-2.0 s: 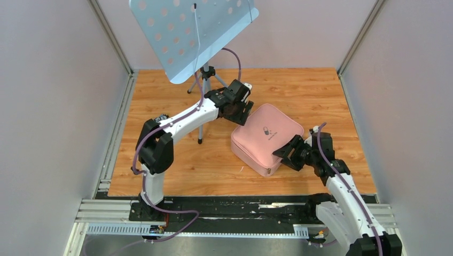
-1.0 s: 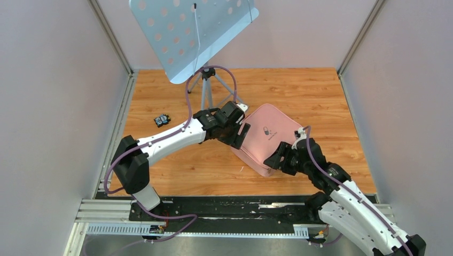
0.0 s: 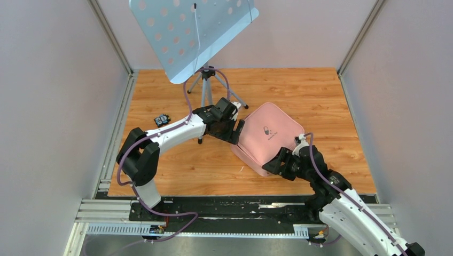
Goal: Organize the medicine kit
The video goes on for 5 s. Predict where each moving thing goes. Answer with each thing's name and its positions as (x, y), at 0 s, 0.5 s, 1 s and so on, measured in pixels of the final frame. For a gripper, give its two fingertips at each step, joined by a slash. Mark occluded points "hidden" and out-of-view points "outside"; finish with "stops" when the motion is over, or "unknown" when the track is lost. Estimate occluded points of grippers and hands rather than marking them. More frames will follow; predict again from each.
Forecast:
pink medicine kit case: (268, 138) (268, 137) (268, 137) (268, 137) (269, 137) (269, 137) (271, 137) (273, 136) (273, 136) (274, 137) (279, 139)
robot's left gripper: (222, 137)/(237, 143) (223, 138)/(238, 144) (223, 139)/(238, 144) (224, 139)/(238, 144) (224, 139)/(238, 144) (225, 139)/(240, 145) (222, 134)/(239, 140) (225, 137)/(230, 139) (230, 140)/(233, 141) (238, 142)/(241, 143) (242, 144)/(245, 145)
robot's right gripper: (263, 167)/(273, 171) (260, 173)/(269, 176) (257, 172)/(265, 174) (258, 172)/(264, 173) (262, 173)/(262, 173) (266, 173)/(267, 173) (278, 170)/(279, 170) (283, 168)/(284, 169) (282, 169)/(283, 169) (281, 170)/(282, 170) (273, 170)/(274, 170)

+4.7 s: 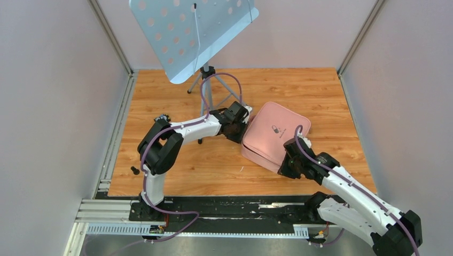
pink medicine kit case: (275, 137) (281, 140) (284, 141) (283, 141) (283, 141) (285, 141) (291, 144) stops
robot's left gripper: (240, 143)/(243, 144) (247, 148)/(250, 149) (249, 154)/(252, 155) (247, 157)/(250, 158) (242, 146)/(245, 147) (248, 152)/(251, 153) (254, 156)/(257, 158) (257, 160)/(260, 162) (249, 145)/(254, 147) (258, 127)/(267, 132) (251, 135)/(261, 140)
robot's right gripper: (278, 172)/(279, 172) (269, 165)/(270, 165) (258, 161)/(258, 161) (257, 158)/(258, 158) (258, 157)/(258, 157) (258, 157)/(259, 157) (261, 159)/(261, 159) (259, 154)/(272, 159) (284, 147)/(300, 158) (308, 138)/(323, 155) (329, 122)/(340, 138)

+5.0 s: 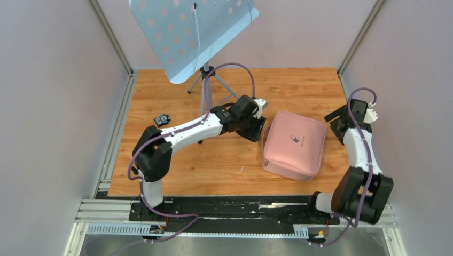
pink medicine kit case: (294, 145) (294, 145) (294, 145) (290, 144) (281, 142) (275, 140) (273, 139) (273, 138) (274, 137) (275, 136) (282, 136)
robot's left gripper: (251, 135)/(260, 140) (241, 135)/(251, 140) (240, 136)/(251, 141) (239, 135)/(249, 140) (235, 136)/(246, 142) (234, 148)/(244, 154) (241, 158)/(251, 163) (243, 157)/(252, 162) (243, 158)/(252, 163) (245, 157)/(254, 161) (258, 149)/(267, 154)
robot's right gripper: (329, 121)/(339, 136) (299, 97)/(307, 107) (327, 103)/(338, 118) (299, 112)/(311, 124) (302, 104)/(318, 116) (291, 144)/(299, 160) (285, 150)/(288, 162) (285, 159)/(289, 172) (282, 154)/(284, 163) (285, 154)/(285, 155) (298, 155)/(298, 156)

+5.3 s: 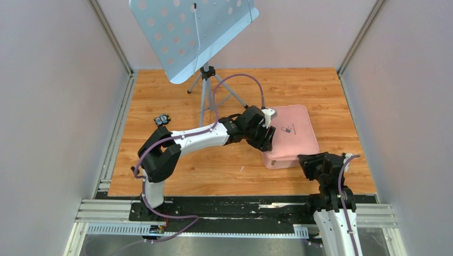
robot's left gripper: (263, 144)/(271, 149) (258, 154)/(267, 160) (263, 161)/(270, 167) (263, 152)/(271, 158) (264, 152)/(271, 156) (267, 155)/(274, 159) (267, 155)/(273, 159) (267, 154)/(271, 156) stops
robot's right gripper: (299, 156)/(301, 161) (290, 152)/(292, 161) (286, 153)/(287, 156) (286, 153)/(287, 155) stops

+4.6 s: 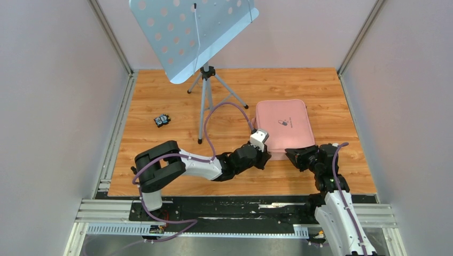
robot's left gripper: (270, 154)/(271, 155) (269, 154)/(269, 154) (261, 150)/(261, 150) (258, 149)/(258, 149) (260, 152)/(260, 152) (261, 154)/(261, 154) (263, 156)/(263, 156) (253, 154)/(253, 154) (255, 159)/(259, 162) (263, 161)/(272, 169) (256, 151)/(267, 159)
robot's right gripper: (286, 150)/(286, 152) (286, 150)/(286, 152) (288, 152)/(289, 153) (288, 145)/(293, 158) (274, 146)/(277, 156) (275, 148)/(276, 148) (280, 151)/(281, 152) (288, 151)/(289, 152) (289, 151)/(290, 152) (289, 150)/(289, 151) (299, 150)/(299, 151)

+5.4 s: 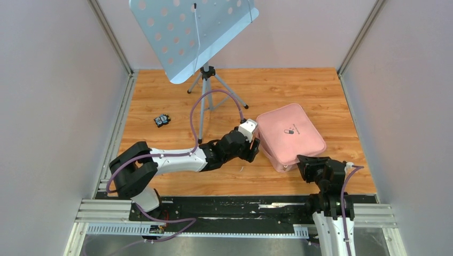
pink medicine kit case: (290, 137) (289, 137) (288, 136) (289, 136) (291, 135) (291, 135) (291, 135) (288, 132) (285, 130) (282, 129) (280, 128)
robot's left gripper: (247, 143)/(259, 151) (245, 145)/(257, 153) (238, 141)/(251, 148) (231, 144)/(244, 150) (231, 144)/(244, 151) (240, 150)/(252, 157) (245, 152)/(256, 159) (247, 152)/(258, 160) (252, 151)/(263, 161) (245, 149)/(258, 158) (230, 144)/(244, 150)
robot's right gripper: (298, 156)/(299, 163) (288, 153)/(292, 161) (280, 146)/(287, 151) (262, 155)/(273, 159) (265, 144)/(277, 148) (293, 137)/(308, 150) (296, 151)/(301, 163) (294, 153)/(295, 155) (285, 150)/(285, 153) (278, 142)/(281, 151) (261, 136)/(266, 138)

